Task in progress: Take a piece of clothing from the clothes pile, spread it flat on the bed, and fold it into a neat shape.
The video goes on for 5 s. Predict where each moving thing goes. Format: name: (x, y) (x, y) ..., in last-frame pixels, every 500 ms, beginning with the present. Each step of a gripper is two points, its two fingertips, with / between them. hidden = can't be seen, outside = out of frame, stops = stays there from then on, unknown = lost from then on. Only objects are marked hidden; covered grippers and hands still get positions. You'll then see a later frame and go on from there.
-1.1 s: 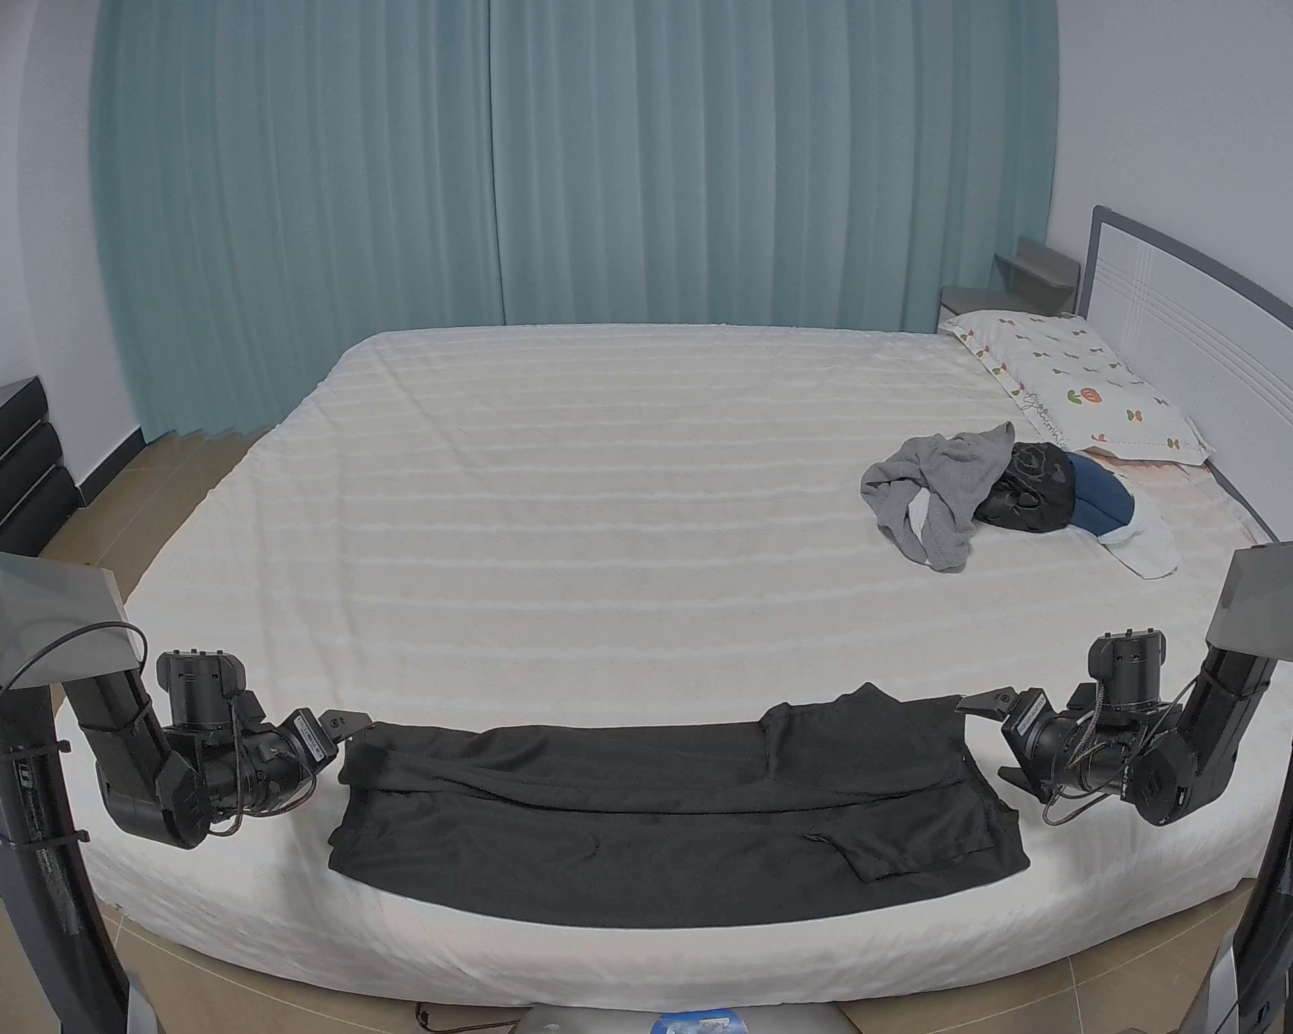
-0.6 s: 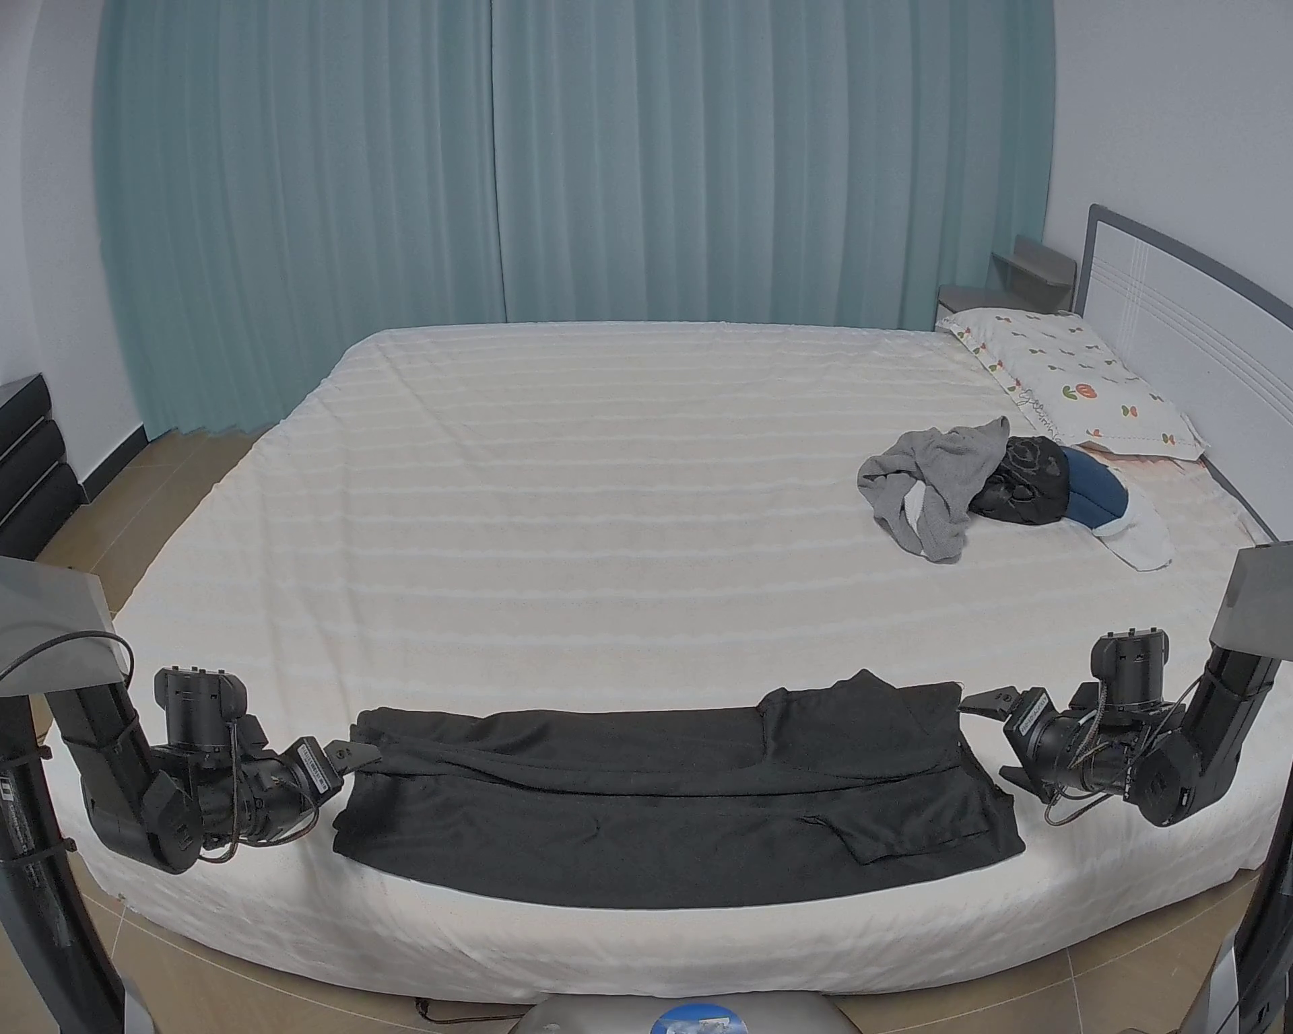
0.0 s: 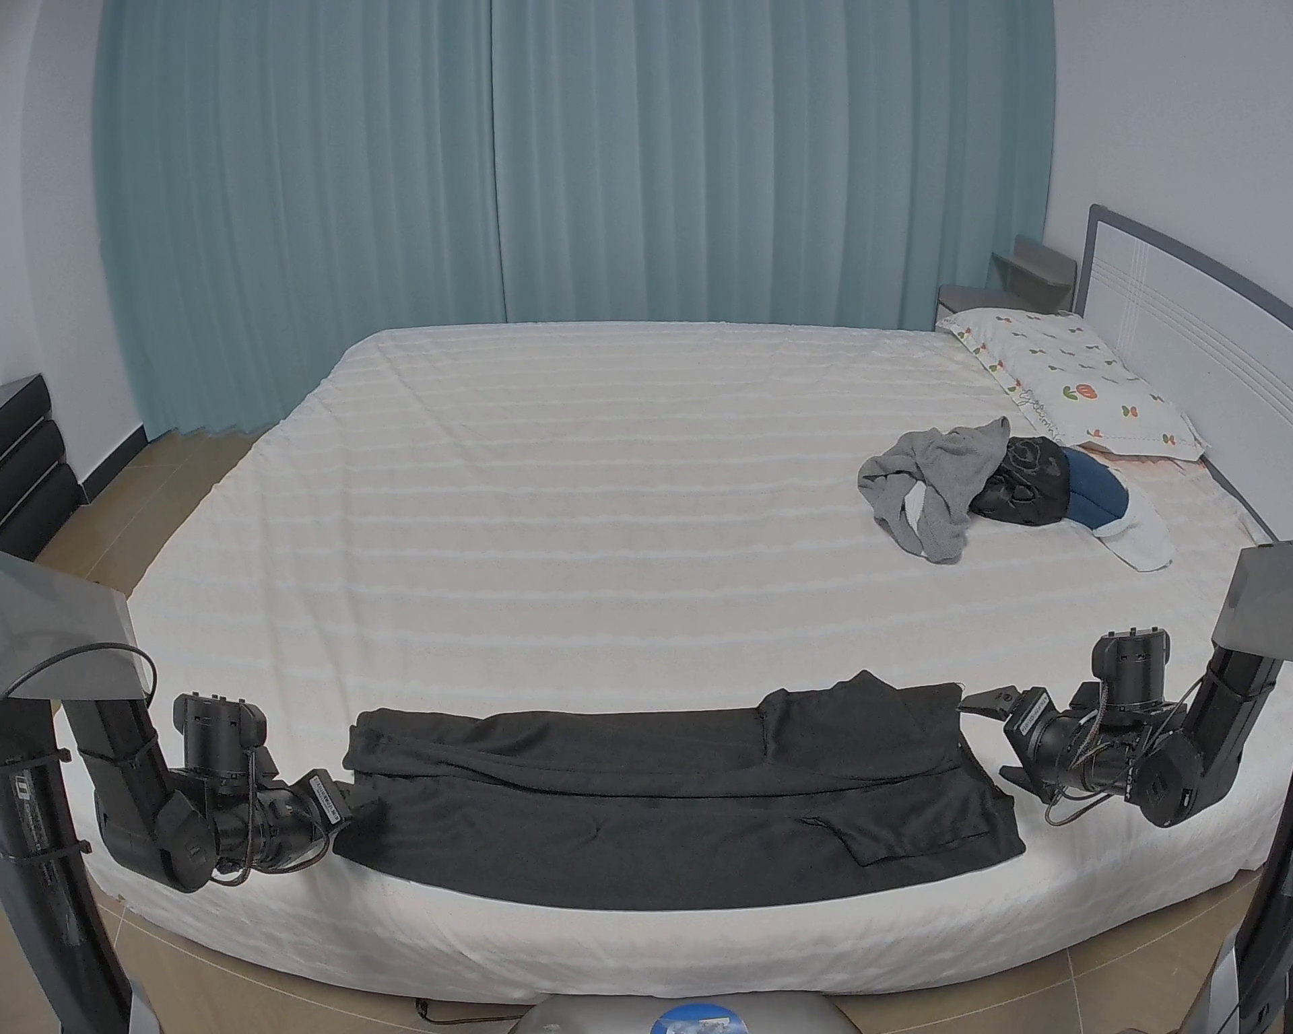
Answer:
robot's left gripper: (328, 827)/(372, 797) (334, 836)/(338, 834) (328, 849)/(332, 847) (293, 862)/(357, 826) (288, 765)/(348, 715) (348, 747)/(413, 708) (350, 750)/(414, 713) (369, 750)/(391, 737) (345, 735)/(348, 731) (348, 712)/(352, 708) (347, 709)/(351, 706)
robot's right gripper: (967, 697)/(1005, 761) (975, 693)/(1012, 757) (975, 695)/(1011, 759) (973, 698)/(1010, 762) (961, 699)/(1001, 763) (957, 705)/(998, 768) (955, 711)/(996, 773) (953, 713)/(993, 775) (951, 711)/(992, 773) (934, 721)/(981, 783) (907, 703)/(950, 771)

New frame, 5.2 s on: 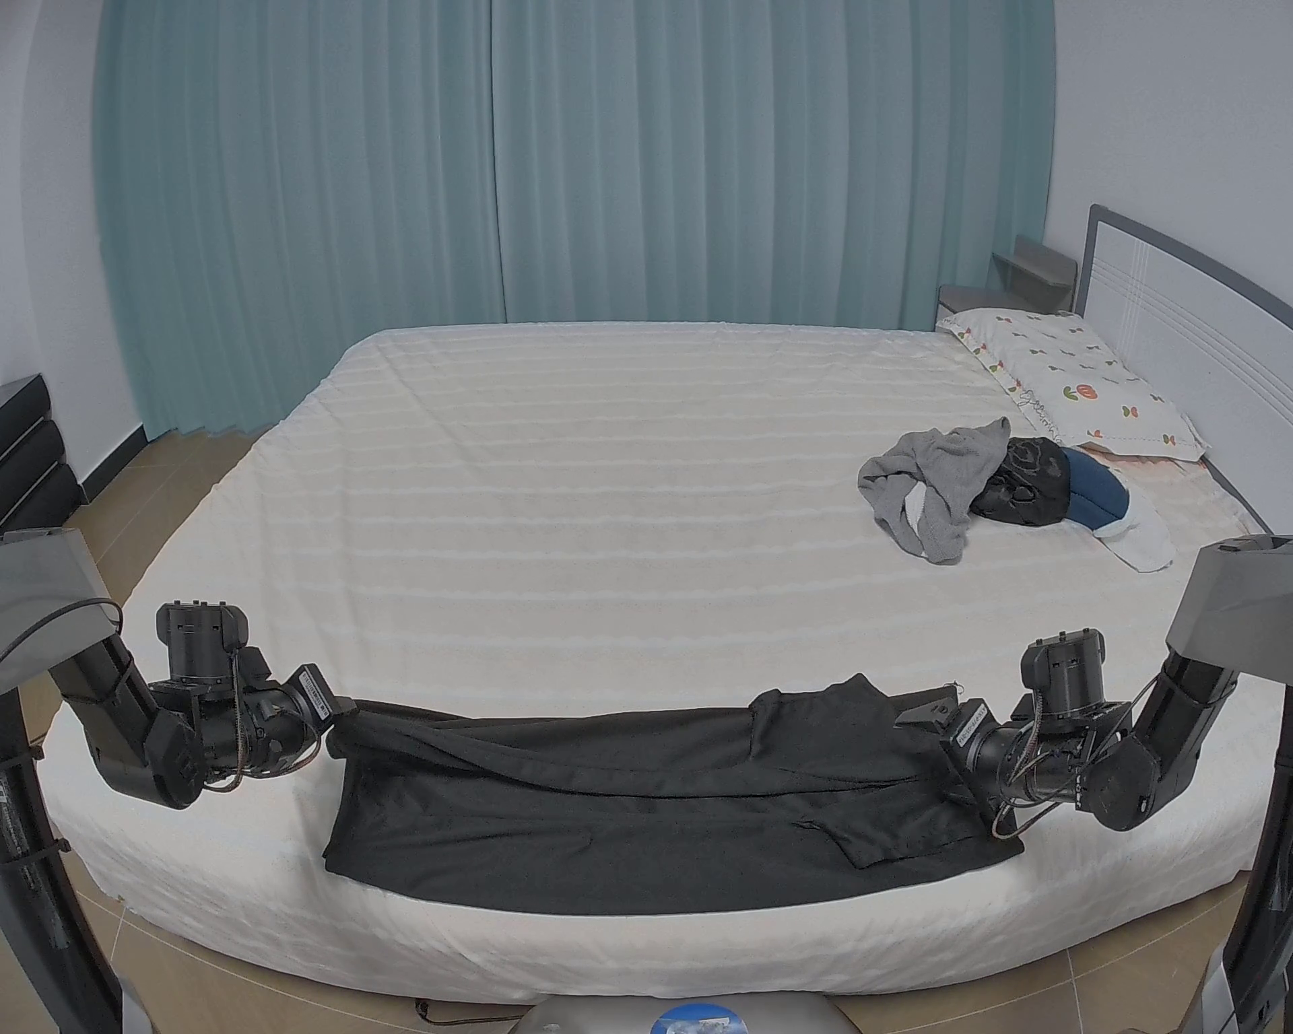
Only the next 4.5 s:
black T-shirt: (675, 800) (675, 800) (675, 800) (675, 800) (675, 800) (675, 800) (675, 800) (673, 786) (671, 761) (671, 751)
robot's left gripper: (348, 710)/(352, 706) (348, 711)/(352, 707) (347, 710)/(352, 706) (347, 710)/(351, 706) (347, 710)/(351, 706) (346, 710)/(350, 706) (346, 710)/(350, 706) (346, 686)/(350, 682) (340, 627)/(344, 623) (343, 603)/(347, 599)
robot's right gripper: (903, 713)/(947, 779) (900, 707)/(942, 771) (926, 739)/(929, 742) (934, 748)/(938, 753) (910, 679)/(962, 742) (890, 697)/(948, 745) (918, 722)/(922, 724) (959, 648)/(962, 651) (974, 587)/(976, 590) (976, 568)/(979, 572)

